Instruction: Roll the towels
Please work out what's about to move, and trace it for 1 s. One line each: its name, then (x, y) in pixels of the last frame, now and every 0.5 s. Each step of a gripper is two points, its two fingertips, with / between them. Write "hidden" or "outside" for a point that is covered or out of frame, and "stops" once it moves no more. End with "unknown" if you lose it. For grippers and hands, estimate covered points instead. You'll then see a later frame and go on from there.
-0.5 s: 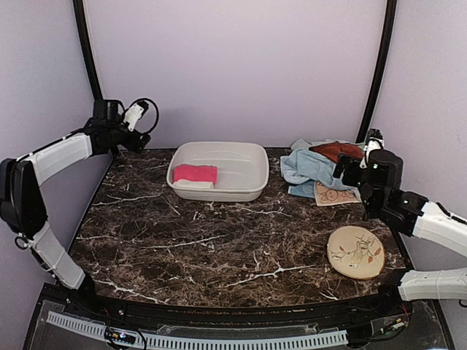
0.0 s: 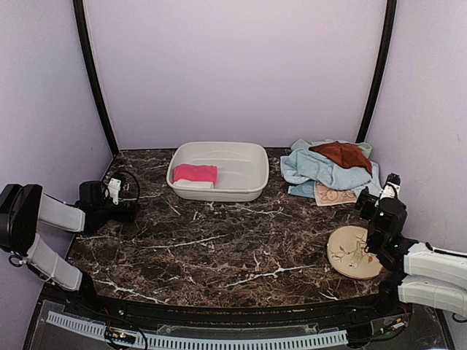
robot's left gripper: (118, 198)/(140, 205) (113, 190)/(136, 194) (110, 186)/(133, 189)
robot's right gripper: (367, 187)/(394, 197) (368, 188)/(393, 196) (356, 180)/(380, 183)

